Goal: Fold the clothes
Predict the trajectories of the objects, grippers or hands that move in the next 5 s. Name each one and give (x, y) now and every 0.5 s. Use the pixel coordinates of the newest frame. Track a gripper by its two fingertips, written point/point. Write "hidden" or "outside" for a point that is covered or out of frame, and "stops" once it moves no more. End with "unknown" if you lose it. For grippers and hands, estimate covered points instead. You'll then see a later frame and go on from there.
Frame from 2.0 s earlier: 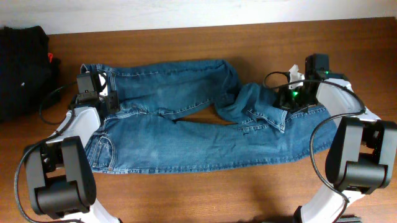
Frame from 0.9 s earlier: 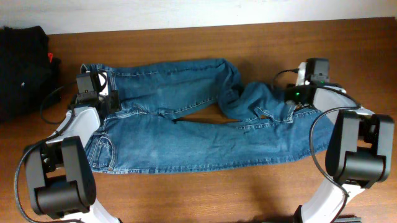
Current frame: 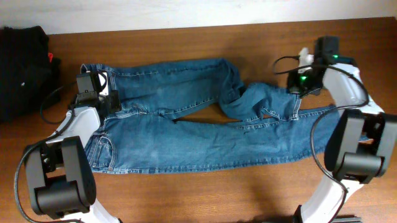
blue denim jeans: (215, 121) (215, 121) (216, 121) (218, 119) (220, 119) (222, 120) stops
robot's left gripper: (97, 99)/(115, 97) (97, 99)/(115, 97) (97, 99)/(115, 97) (98, 99)/(115, 97) (97, 100)/(118, 98) (100, 101)/(120, 99) (101, 104)/(121, 102) (101, 87)/(122, 84) (111, 117)/(135, 109) (103, 139)/(131, 130) (103, 158)/(131, 149)
robot's right gripper: (286, 90)/(286, 90) (278, 105)/(278, 105) (281, 96)/(281, 96) (311, 84)/(311, 84) (330, 81)/(330, 81) (361, 88)/(361, 88) (363, 84)/(363, 84) (360, 71)/(379, 78) (351, 81)/(371, 96) (342, 91)/(363, 108) (329, 90)/(352, 106)

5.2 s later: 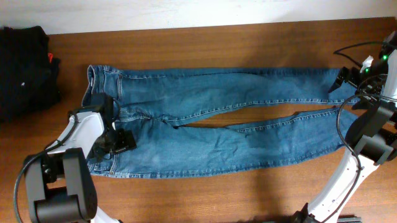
robot's left gripper: (101, 159)/(129, 149) (97, 154)/(124, 142) (96, 152)/(123, 140) (94, 150)/(121, 139) (97, 147)/(112, 141) stops
robot's right gripper: (329, 92)/(352, 108) (375, 102)/(393, 127) (378, 126)/(390, 151) (376, 125)/(387, 145) (376, 125)/(387, 144) (377, 135)/(377, 136) (376, 104)/(377, 104) (386, 98)/(386, 98) outside (396, 114)/outside (393, 111)/outside

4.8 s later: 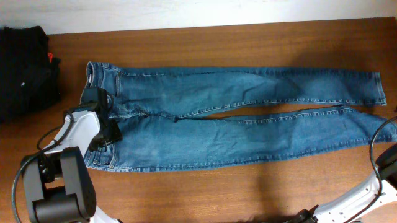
robot's left gripper: (97, 145)/(113, 138) (97, 145)/(113, 138) (97, 144)/(113, 138) (98, 144)/(114, 138) (99, 142)/(115, 136) (89, 103)/(118, 93) (77, 110)/(106, 97) (77, 71)/(106, 65) (88, 81)/(115, 75) (76, 109)/(106, 96) (81, 147)/(112, 130)
robot's right gripper: (396, 110)/outside (382, 120)/outside (396, 116)/(396, 116) outside (387, 90)/outside (347, 74)/(363, 81) (365, 82)/(381, 93) (367, 63)/(392, 78) (364, 64)/(388, 80) (372, 86)/(392, 109) (383, 90)/outside

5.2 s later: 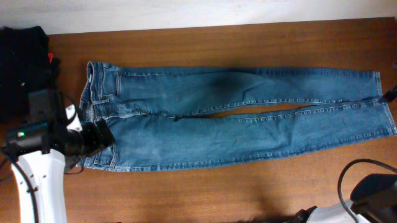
robot's left gripper: (84, 158)/(114, 139) (94, 182)/(118, 158) (97, 182)/(118, 158) (95, 182)/(116, 158) (92, 181)/(114, 158) (91, 177)/(113, 154) (91, 173)/(112, 150) (94, 175)/(113, 154) stops
robot's right gripper: (377, 103)/outside (357, 120)/(380, 148) (348, 122)/(370, 147) (355, 135)/(375, 161) (376, 131)/(390, 159) (359, 127)/(372, 153) (361, 123)/(375, 148) (364, 131)/(366, 135) (359, 131)/(365, 142) (365, 138)/(372, 154) (368, 126)/(374, 142)

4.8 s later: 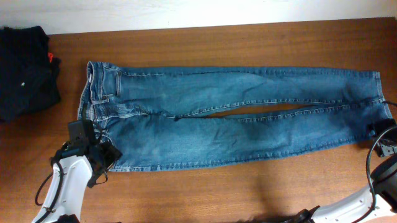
blue denim jeans: (223, 115) (223, 115) (223, 115) (223, 115) (223, 115) (223, 115) (223, 115) (223, 113) (222, 107) (221, 101) (219, 95)
robot's left gripper: (94, 175)/(113, 156) (94, 176)/(113, 156) (94, 175)/(113, 156) (90, 174)/(111, 154) (92, 175)/(114, 152) (95, 175)/(114, 153) (104, 162)/(104, 162) (99, 151)/(99, 151) (96, 135)/(96, 135) (89, 118)/(89, 118) (82, 99)/(83, 99)
robot's right gripper: (368, 131)/(375, 147) (367, 128)/(370, 137) (367, 134)/(368, 134) (366, 134)/(367, 134) (367, 134)/(367, 134) (367, 134)/(367, 134) (366, 134)/(367, 134) (365, 136)/(365, 136) (376, 125)/(376, 125) (377, 106)/(377, 107) (379, 105)/(379, 105)

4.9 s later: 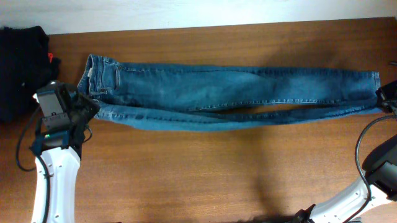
blue denim jeans: (220, 95) (218, 92) (217, 87) (216, 84) stops
robot's left gripper: (83, 102)/(84, 102) (84, 90)/(84, 90) (80, 77)/(80, 77) (82, 71)/(82, 71) (80, 64)/(80, 64) (81, 66)/(83, 65) (63, 55)/(76, 47) (93, 57)/(107, 51) (130, 73)/(130, 73) (135, 78)/(135, 78) (132, 71)/(132, 71)
robot's right gripper: (378, 105)/(378, 105) (381, 100)/(381, 100) (375, 83)/(375, 83) (372, 82)/(373, 83) (367, 72)/(367, 72) (355, 72)/(357, 75) (349, 53)/(368, 72) (344, 53)/(363, 64) (305, 66)/(305, 66) (277, 74)/(277, 74) (271, 92)/(271, 92)

